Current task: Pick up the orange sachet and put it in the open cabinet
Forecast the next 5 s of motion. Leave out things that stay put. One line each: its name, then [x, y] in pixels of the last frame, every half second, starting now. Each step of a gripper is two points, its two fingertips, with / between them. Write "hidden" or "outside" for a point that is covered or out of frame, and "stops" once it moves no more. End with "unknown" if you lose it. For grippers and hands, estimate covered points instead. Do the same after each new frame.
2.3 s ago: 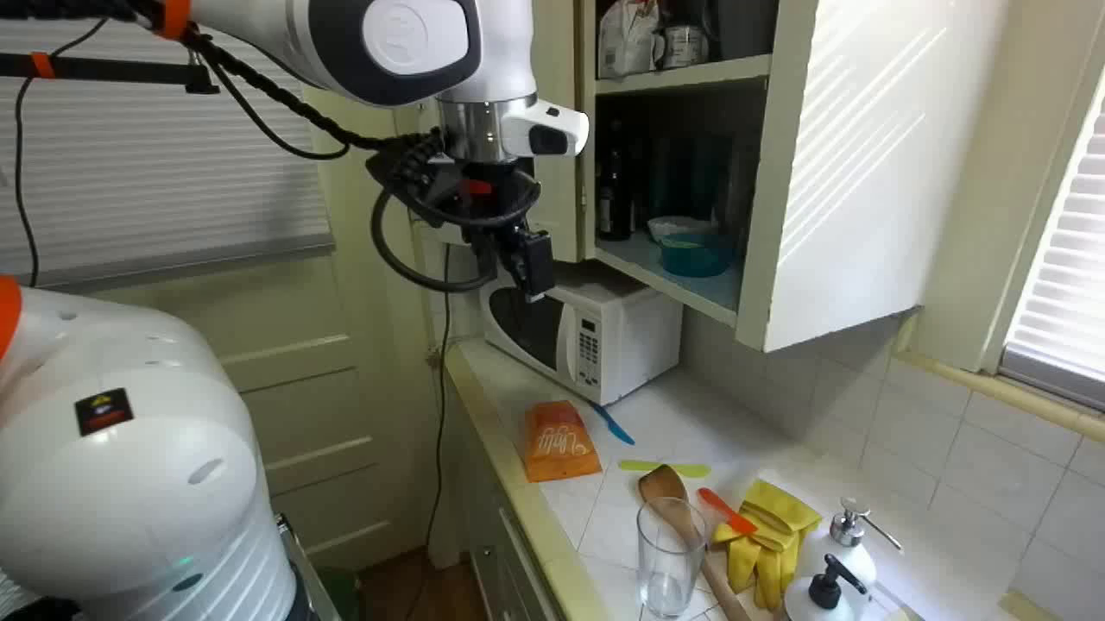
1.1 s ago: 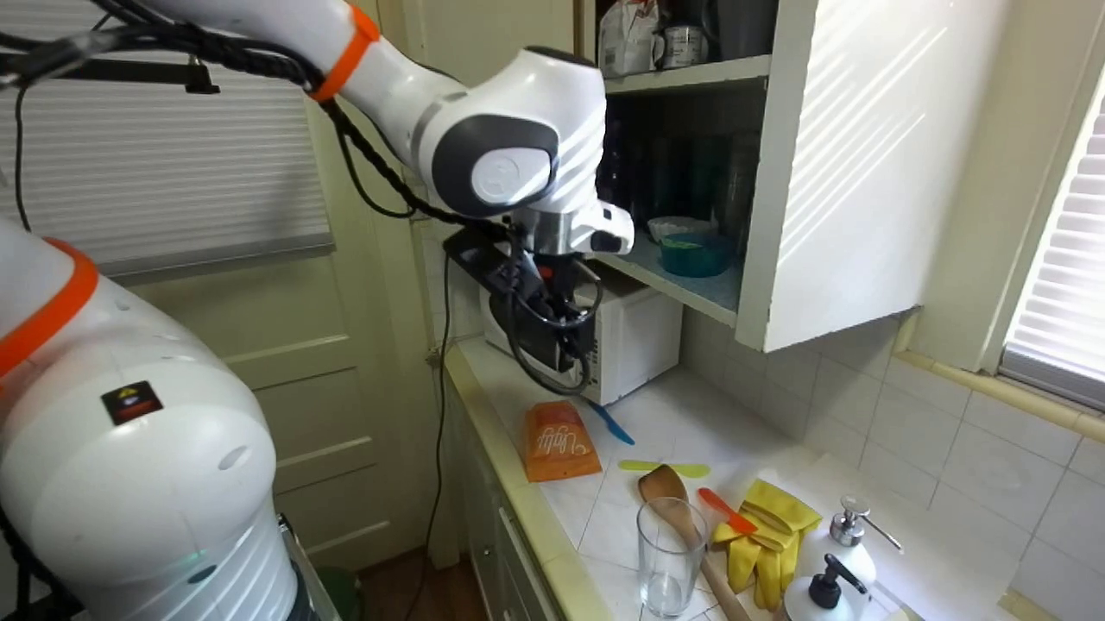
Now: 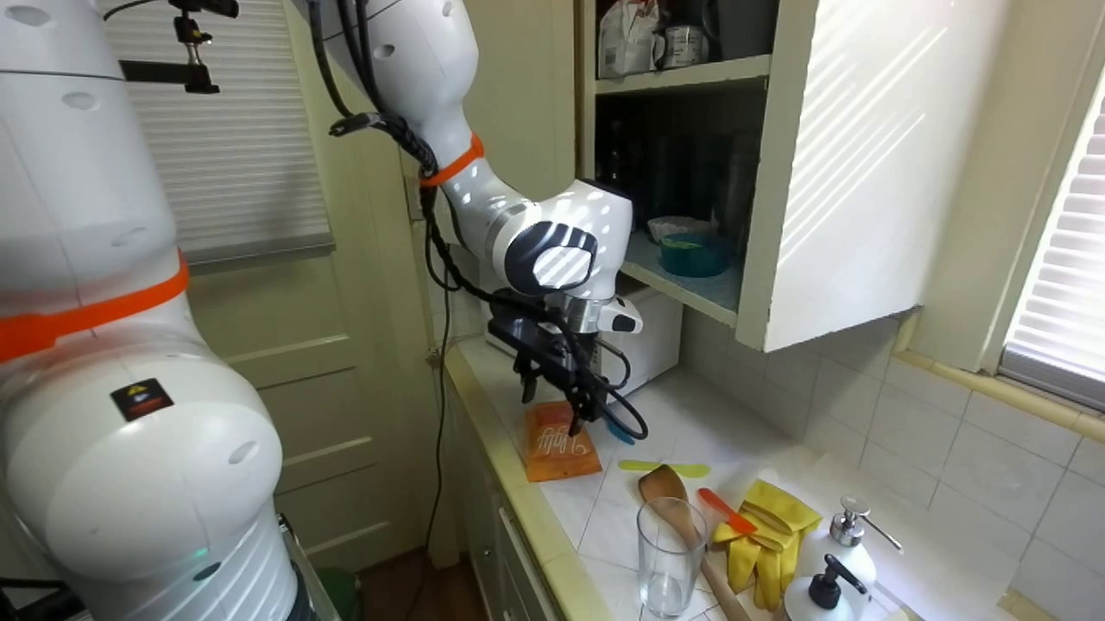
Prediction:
gripper: [572, 434]/[529, 404] [594, 438]/[544, 426] [601, 444]/[554, 433] [607, 451]/[561, 441] [610, 462]/[565, 453] [605, 464]/[578, 459] [597, 463]/[575, 458] [617, 441]/[575, 442] [626, 448]/[585, 452] [626, 457]/[584, 461] [622, 457]/[580, 459]

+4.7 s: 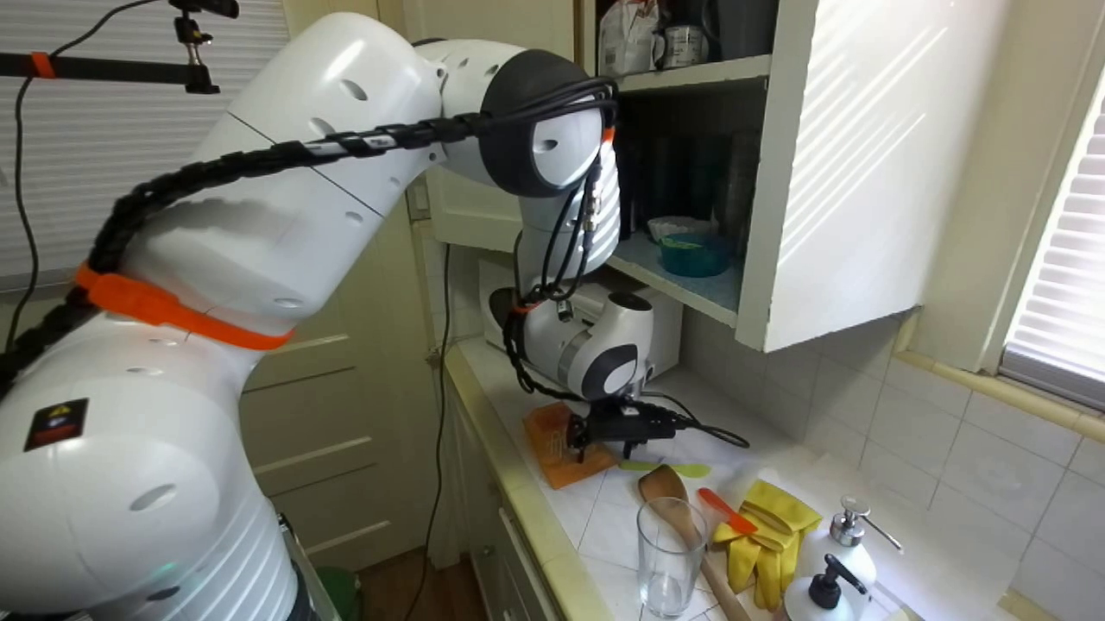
orange sachet: [568, 443] [567, 443] [567, 443] [565, 443] [560, 443] [543, 438] [542, 417] [545, 391] [544, 352] [549, 303] [553, 296]
gripper: [624, 457]/[582, 460] [622, 458]/[579, 459] [617, 463]/[574, 460] [612, 466]/[571, 457] [595, 470]/[577, 464] [574, 454]/[571, 453] [555, 421]/[552, 420] [542, 379]/[539, 378] [532, 342]/[529, 342] [530, 274]/[527, 274] [530, 276]/[527, 277]

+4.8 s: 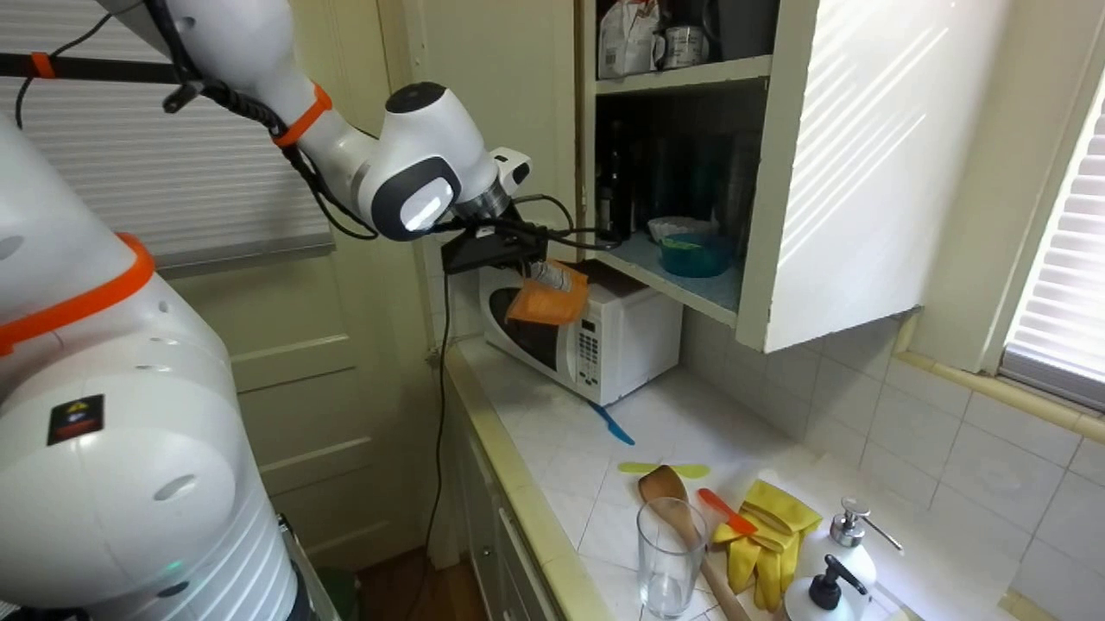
orange sachet: [551, 293] [556, 301] [575, 286] [544, 254] [572, 223] [616, 199] [623, 198] [622, 192] [632, 195] [644, 200] [649, 204]
gripper: [530, 275]/[527, 276] [537, 285]/[533, 286] [553, 267]/[549, 268] [559, 217]/[556, 220] [584, 156]/[582, 160] [613, 151]/[611, 156] [625, 151]/[623, 155] [620, 144]/[619, 148] [622, 143]/[621, 147] [641, 154]/[640, 158] [650, 168]/[649, 172]

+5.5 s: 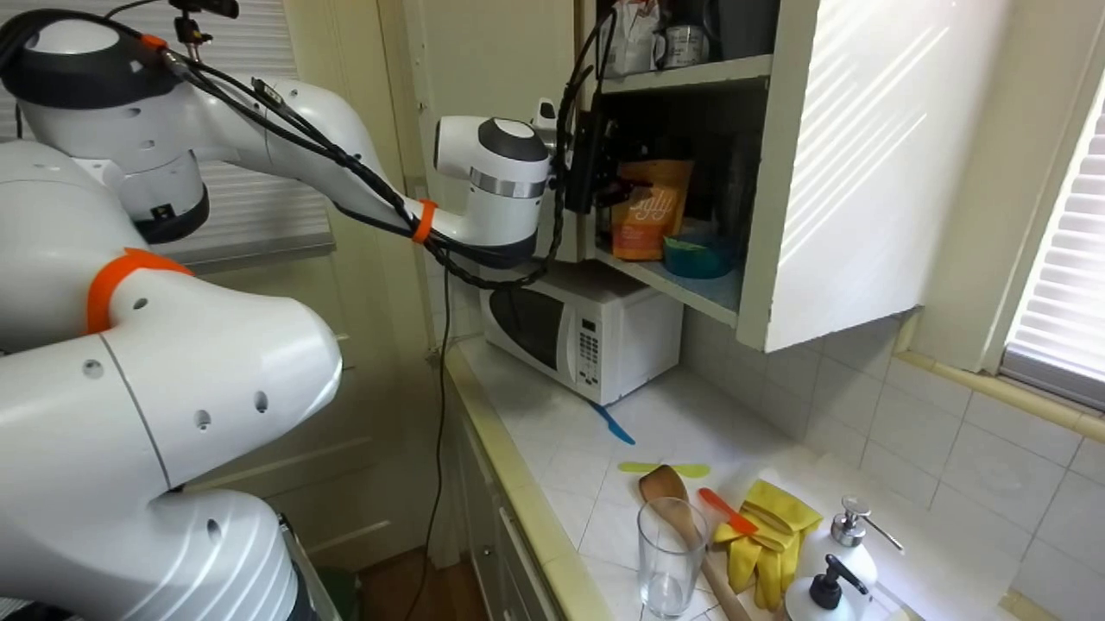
gripper: [655, 165]/[650, 188] [643, 144]/[633, 194] [631, 135]/[619, 186] [622, 130]/[605, 181] [609, 131]/[584, 180] [623, 181]/[598, 207] [624, 240]/[619, 243] [619, 245]/[618, 246] [626, 250]/[625, 250] [627, 241]/[626, 241] [625, 236]/[624, 236]

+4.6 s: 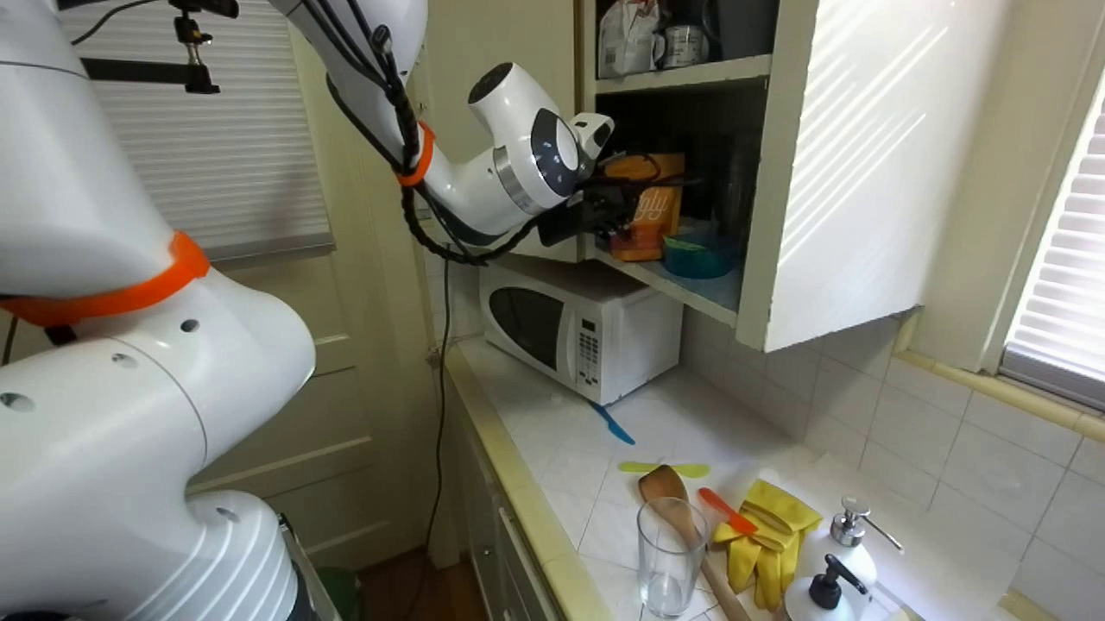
gripper: [627, 239]/[627, 239] [624, 236]/[623, 236] [620, 236]/[620, 236] [617, 222]/[616, 222] [607, 234]/[606, 234] [608, 236]/[607, 237] [606, 250]/[606, 250] [611, 243]/[611, 243] [616, 232]/[616, 232] [627, 231]/[626, 231] [630, 236]/[629, 237]

